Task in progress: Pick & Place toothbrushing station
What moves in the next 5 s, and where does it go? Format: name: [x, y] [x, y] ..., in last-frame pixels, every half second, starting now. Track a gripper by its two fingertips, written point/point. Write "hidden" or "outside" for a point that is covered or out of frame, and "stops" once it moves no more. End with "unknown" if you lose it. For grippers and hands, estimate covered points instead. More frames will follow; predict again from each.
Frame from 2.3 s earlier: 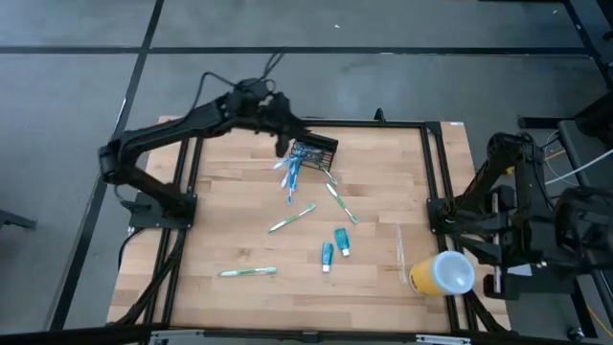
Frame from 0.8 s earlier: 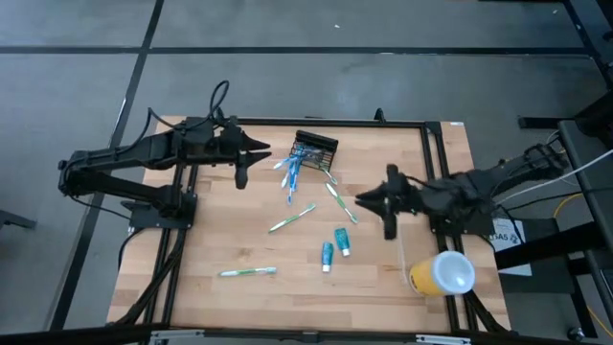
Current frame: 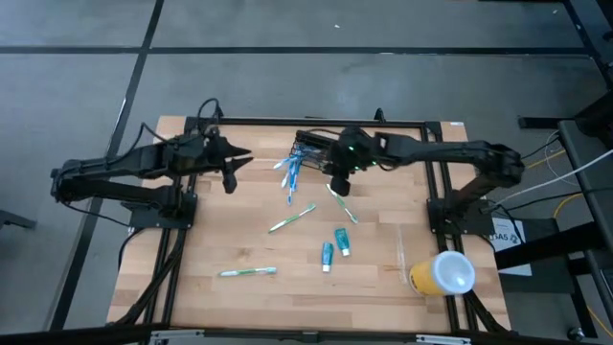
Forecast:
black wire basket: [314, 151] [314, 151] [314, 151] [313, 154] [311, 158] [308, 163] [307, 165] [307, 162] [309, 156] [310, 152] [310, 150]
blue toothbrush: [292, 182] [292, 182] [292, 182] [291, 186] [289, 193] [286, 200] [276, 218] stops
green toothbrush: [321, 167] [321, 167] [321, 167] [320, 169] [319, 174] [317, 178] [315, 177] [315, 173] [317, 167] [317, 162] [317, 158]
blue toothbrush: [292, 167] [292, 167] [292, 167] [291, 171] [288, 177] [285, 183] [285, 176] [287, 168] [290, 162] [292, 156] [295, 146]
blue toothbrush: [294, 159] [294, 159] [294, 159] [294, 161] [295, 163] [295, 166] [292, 164] [294, 160] [297, 155] [299, 150] [298, 145]
robot's left gripper: [252, 153]/[254, 158] [250, 162]/[252, 168] [250, 165]/[251, 171] [250, 166]/[251, 172] [246, 164]/[247, 170] [246, 164]/[247, 169] [247, 166]/[248, 171] [248, 166]/[249, 171] [249, 170]/[249, 175] stops
robot's right gripper: [324, 173]/[325, 169] [324, 170]/[325, 163] [324, 168]/[326, 161] [325, 171]/[326, 165] [327, 166]/[327, 164] [323, 167]/[323, 167] [320, 163]/[320, 163] [322, 159]/[322, 159] [324, 153]/[324, 153] [325, 150]/[326, 150] [324, 145]/[325, 144]

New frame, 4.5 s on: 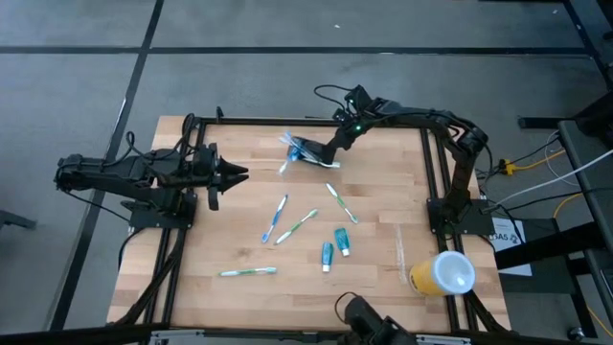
blue toothbrush: [292, 156] [295, 146] stops
robot's left gripper: [249, 171]/[249, 176] [249, 173]/[249, 178] [249, 173]/[249, 178] [248, 168]/[249, 173] [252, 170]/[254, 175] [251, 220]/[253, 225] [259, 240]/[263, 243] [265, 239]/[269, 241] [260, 227]/[263, 231] [250, 224]/[250, 224] [262, 235]/[262, 235]
robot's right gripper: [325, 150]/[326, 150] [324, 145]/[325, 144] [321, 139]/[323, 137] [318, 129]/[320, 127] [335, 141]/[336, 137] [355, 162]/[355, 156] [371, 173]/[371, 166] [376, 181]/[375, 174] [377, 184]/[376, 177] [379, 189]/[378, 182] [382, 194]/[382, 187]

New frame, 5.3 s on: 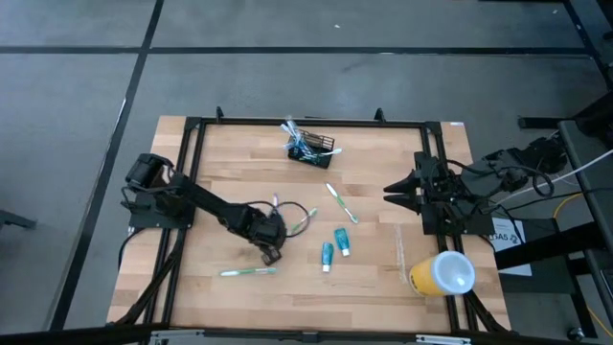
blue toothbrush: [276, 217] [293, 215] [298, 214] [298, 214] [298, 214] [298, 214] [298, 213] [298, 190] [297, 138] [294, 115] [295, 123]
robot's left gripper: [273, 241]/[273, 241] [314, 216]/[315, 216] [309, 224]/[306, 232] [315, 225]/[311, 235] [320, 222]/[315, 231] [320, 219]/[315, 228] [320, 222]/[316, 230] [321, 216]/[320, 218] [315, 112]/[317, 114] [299, 95]/[301, 97] [298, 100]/[300, 102]
robot's right gripper: [384, 199]/[384, 191] [388, 202]/[388, 195] [395, 205]/[395, 197] [397, 201]/[397, 194] [397, 200]/[397, 192] [397, 197]/[398, 190] [397, 195]/[398, 188] [397, 195]/[398, 188] [397, 195]/[398, 188] [400, 190]/[401, 183] [402, 184]/[404, 178]

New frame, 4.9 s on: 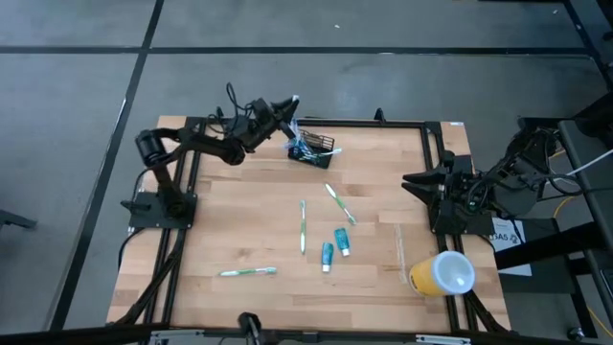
blue toothbrush: [294, 121] [297, 130] [298, 141] stops
robot's left gripper: [297, 98]/[299, 100] [302, 108]/[303, 110] [291, 118]/[294, 121] [294, 108]/[299, 113] [291, 126]/[296, 131] [286, 166]/[288, 172] [287, 177]/[290, 182] [288, 129]/[292, 134] [297, 118]/[303, 126] [301, 119]/[307, 126] [303, 121]/[307, 128]

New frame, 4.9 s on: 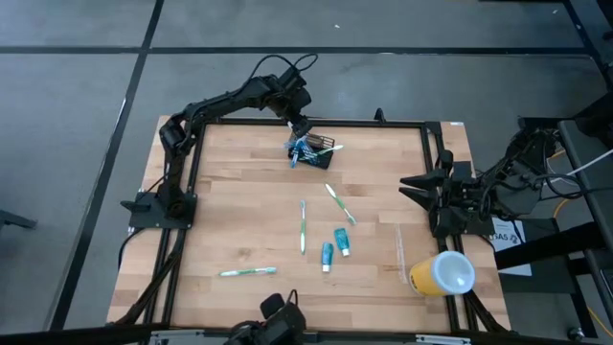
black wire basket: [311, 150] [311, 150] [312, 149] [313, 143] [308, 142] [308, 141] [308, 140] [307, 139] [303, 140] [295, 144] [296, 146]
blue toothbrush: [299, 146] [299, 146] [296, 145] [298, 141] [293, 142] [291, 141] [291, 139] [290, 139] [287, 142] [281, 146] [282, 149]
green toothbrush: [322, 152] [322, 152] [323, 151] [325, 146] [321, 143] [320, 141] [320, 140] [319, 140] [314, 141] [308, 145] [308, 146]
blue toothbrush: [301, 145] [301, 145] [301, 144] [303, 139] [298, 140] [297, 138] [296, 136] [295, 136] [291, 139] [284, 143] [284, 145]
blue toothbrush: [301, 141] [301, 141] [302, 141] [304, 136] [298, 137] [297, 136] [298, 134] [297, 134] [292, 137] [285, 139] [284, 140]
robot's left gripper: [302, 121]/[307, 128] [304, 122]/[307, 126] [308, 127]/[308, 128] [309, 123]/[309, 123] [303, 122]/[303, 122] [305, 120]/[305, 120] [300, 122]/[300, 122] [302, 118]/[302, 118] [296, 130]/[296, 130] [288, 131]/[288, 132] [289, 131]/[289, 131]

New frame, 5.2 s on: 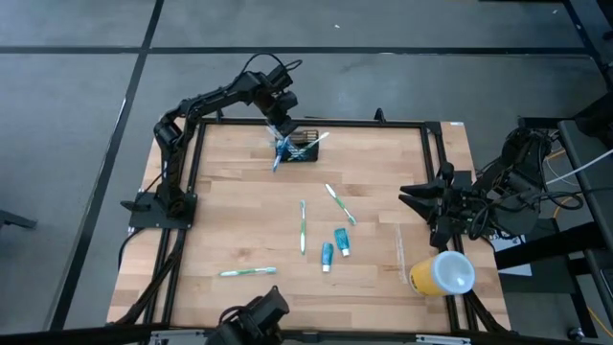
black wire basket: [297, 147] [296, 144] [289, 148] [283, 153] [283, 154] [293, 152] [289, 152] stops
blue toothbrush: [283, 150] [279, 145] [272, 151] [266, 161] [264, 158] [275, 150] stops
green toothbrush: [309, 146] [307, 144] [300, 149] [295, 154] [294, 155] [305, 155] [300, 154] stops
blue toothbrush: [285, 146] [284, 142] [277, 145] [269, 153] [268, 153] [281, 148] [275, 149] stops
blue toothbrush: [284, 141] [284, 138] [278, 143] [271, 149] [270, 149] [284, 145] [278, 144] stops
robot's left gripper: [290, 134]/[290, 134] [290, 127]/[290, 127] [279, 136]/[279, 136] [277, 137]/[278, 137] [273, 142]/[273, 142] [289, 136]/[289, 136] [292, 134]/[292, 134] [282, 127]/[284, 130] [280, 129]/[285, 137] [282, 133]/[282, 134] [286, 128]/[287, 129]

